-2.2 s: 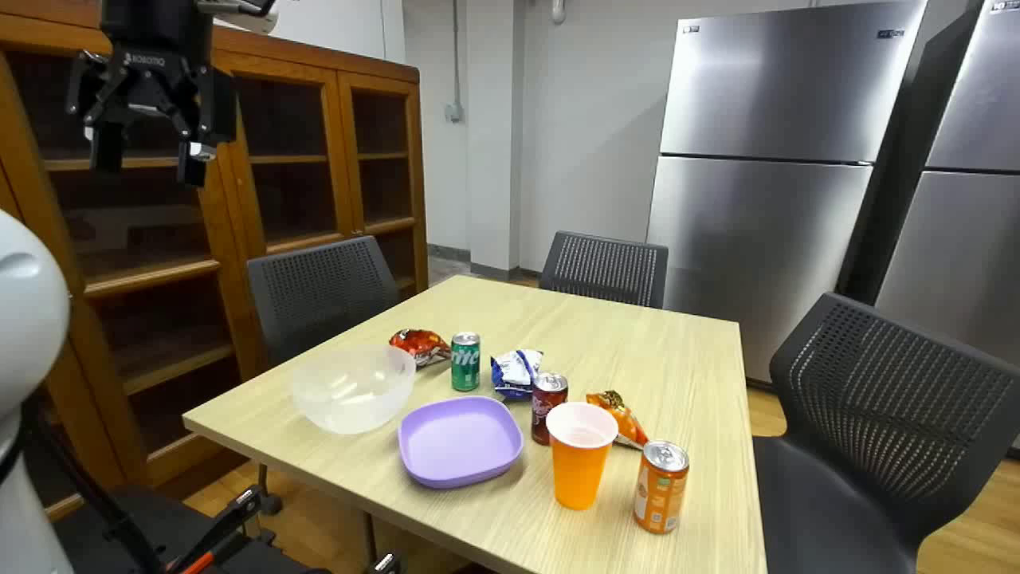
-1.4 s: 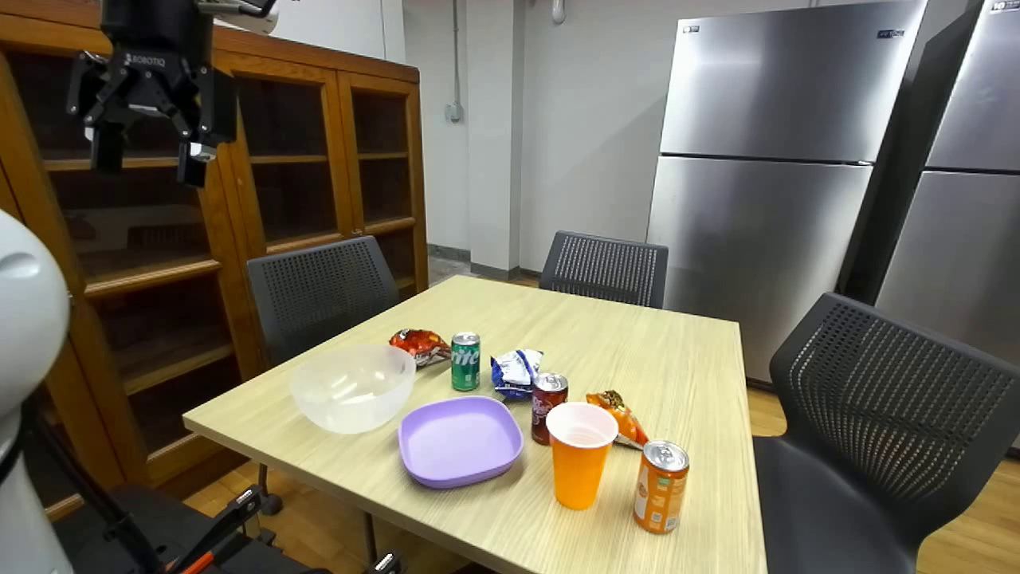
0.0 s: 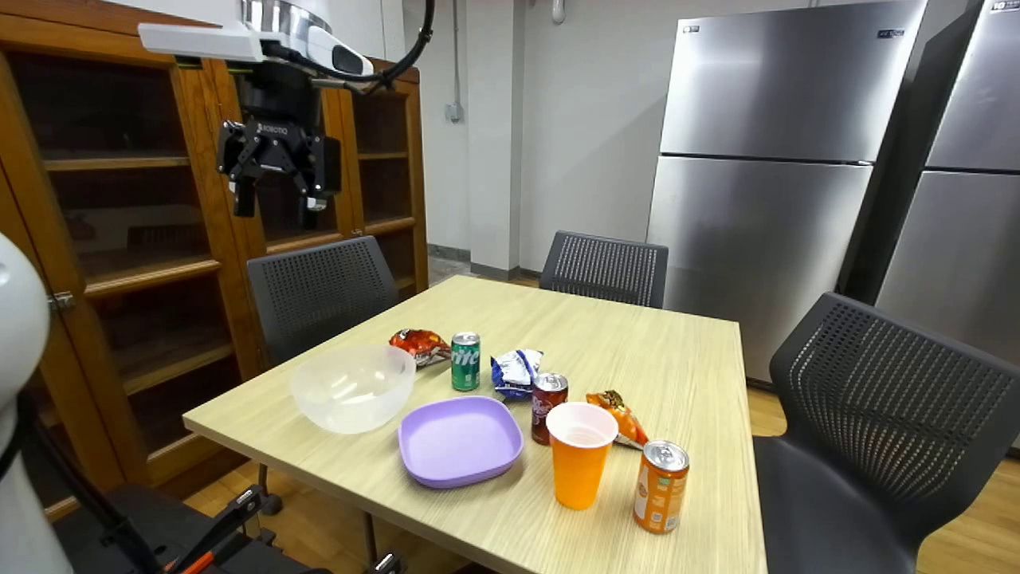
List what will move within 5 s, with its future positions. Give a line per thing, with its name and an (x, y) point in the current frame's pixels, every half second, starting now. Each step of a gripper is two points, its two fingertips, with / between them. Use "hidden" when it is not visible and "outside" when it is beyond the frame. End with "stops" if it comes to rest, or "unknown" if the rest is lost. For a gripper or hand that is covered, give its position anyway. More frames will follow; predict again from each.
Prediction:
gripper: (309, 229)/(248, 216) (354, 254)/(300, 240) (391, 275)/(346, 259) (416, 296)/(378, 280) (436, 313)/(403, 297) (436, 315)/(403, 299) (436, 326)/(404, 309) (441, 340)/(410, 323) (451, 346)/(423, 329) (459, 349)/(434, 332) (469, 352)/(445, 336)

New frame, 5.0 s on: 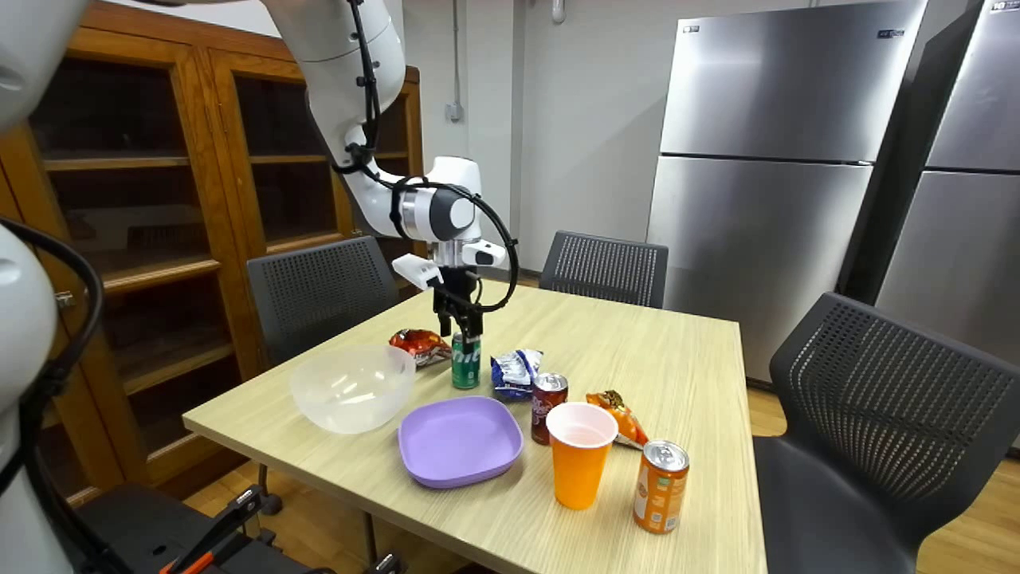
green soda can: (465, 362) (465, 360) (464, 359) (464, 357) (460, 354) (458, 352) (463, 362) (466, 378) (467, 388) (469, 397) (469, 400)
gripper: (469, 352)/(445, 336) (474, 353)/(451, 338) (473, 354)/(453, 340) (471, 355)/(457, 345) (468, 350)/(455, 340) (464, 351)/(451, 339) (470, 360)/(459, 347) (469, 379)/(460, 366) (471, 391)/(465, 376) (471, 397)/(466, 380) (470, 400)/(468, 382)

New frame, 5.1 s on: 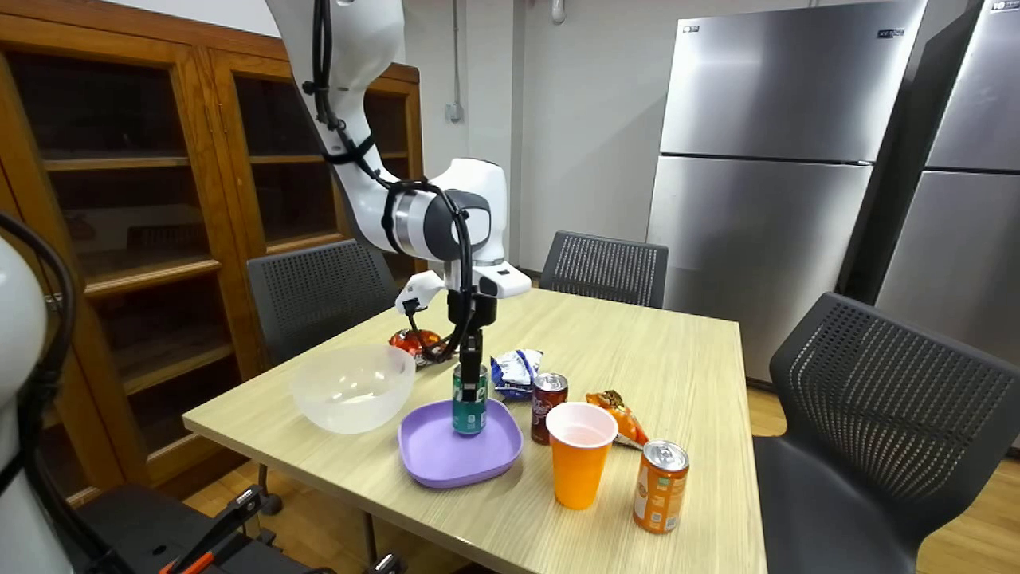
dark red soda can: (548, 408) (548, 408) (548, 408) (548, 408) (548, 408) (548, 408) (548, 408) (548, 408) (546, 403) (538, 391) (526, 389)
gripper: (470, 400)/(468, 382) (473, 394)/(470, 369) (486, 371)/(484, 345) (511, 377)/(511, 349) (523, 385)/(529, 356) (530, 397)/(540, 369) (538, 406)/(549, 378) (542, 405)/(549, 386) (539, 399)/(546, 380) (531, 387)/(539, 368) (516, 387)/(527, 365)

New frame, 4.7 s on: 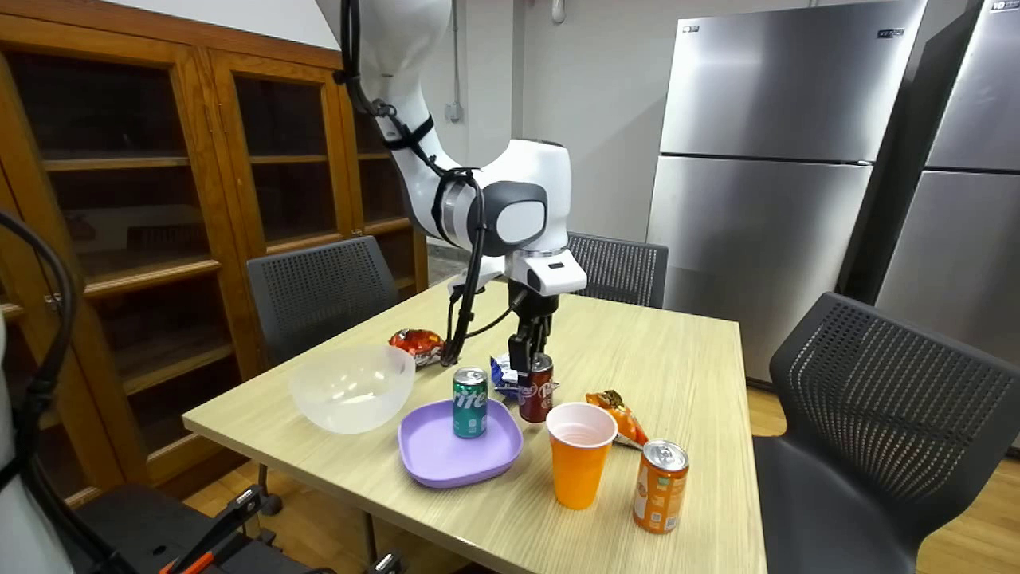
dark red soda can: (535, 387) (522, 390) (505, 399) (486, 411) (481, 411) (481, 416) (486, 415) (487, 420) (485, 428) stops
gripper: (526, 386)/(535, 366) (511, 388)/(523, 366) (491, 397)/(506, 373) (470, 410)/(487, 385) (465, 410)/(482, 386) (465, 413)/(482, 389) (472, 411)/(488, 388) (473, 417)/(489, 394) (473, 419)/(492, 392) (475, 411)/(499, 377) (485, 390)/(509, 356)

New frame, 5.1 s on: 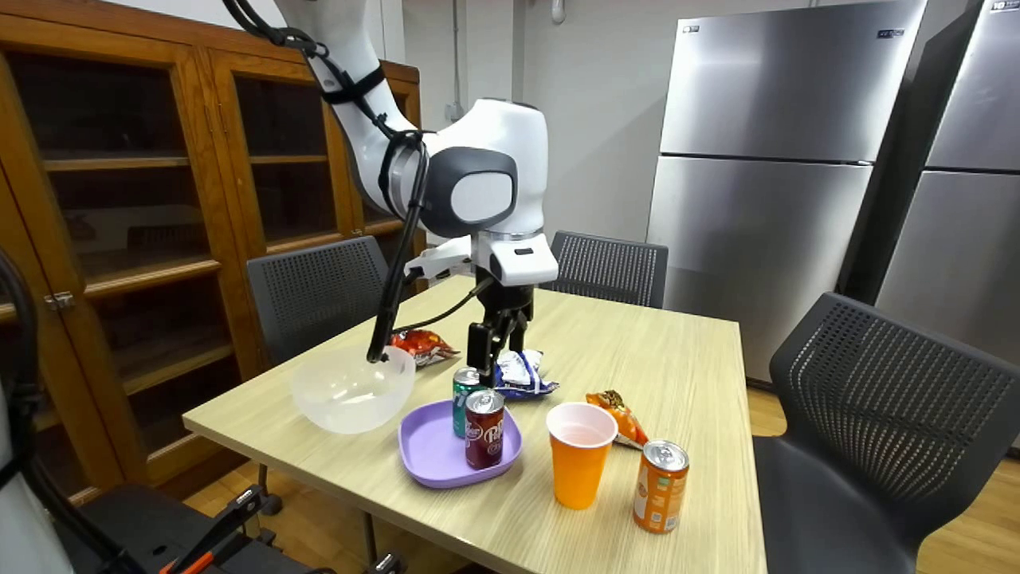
gripper: (489, 386)/(513, 353) (516, 383)/(538, 351) (557, 381)/(575, 350) (578, 385)/(597, 354) (577, 388)/(596, 356) (593, 401)/(613, 367) (626, 427)/(645, 388) (643, 455)/(661, 416) (650, 476)/(669, 439) (656, 489)/(673, 457) (665, 495)/(677, 470)

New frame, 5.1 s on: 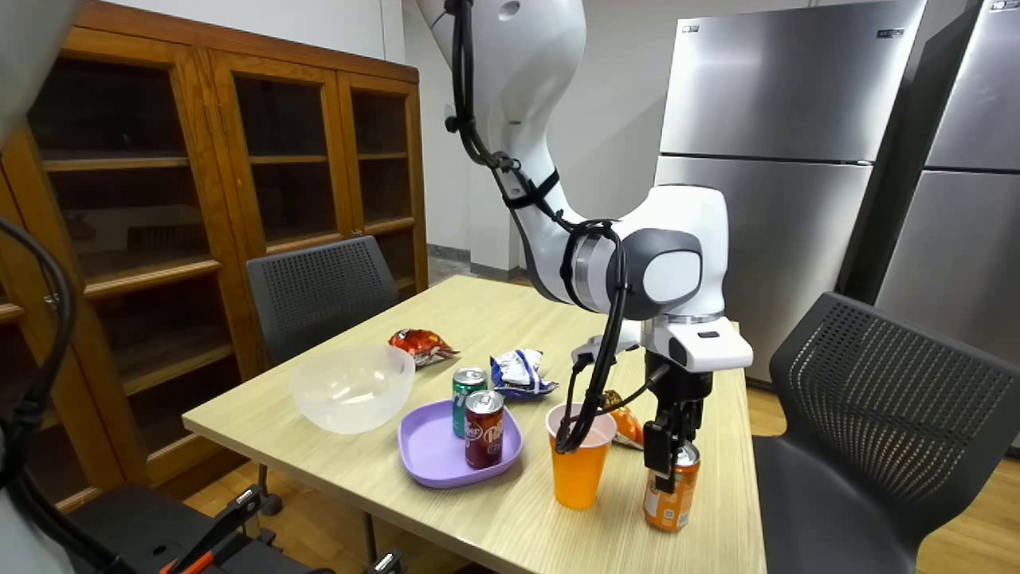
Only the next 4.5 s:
orange soda can: (671, 486) (669, 444) (659, 402) (597, 354) (528, 345) (460, 346) (421, 346) (409, 372) (419, 392) (441, 407)
gripper: (667, 494)/(680, 469) (669, 464)/(684, 437) (662, 415)/(673, 384) (605, 361)/(609, 333) (524, 344)/(524, 318) (463, 351)/(462, 327) (426, 349)/(423, 328) (411, 375)/(407, 354) (422, 396)/(416, 374) (446, 411)/(440, 389)

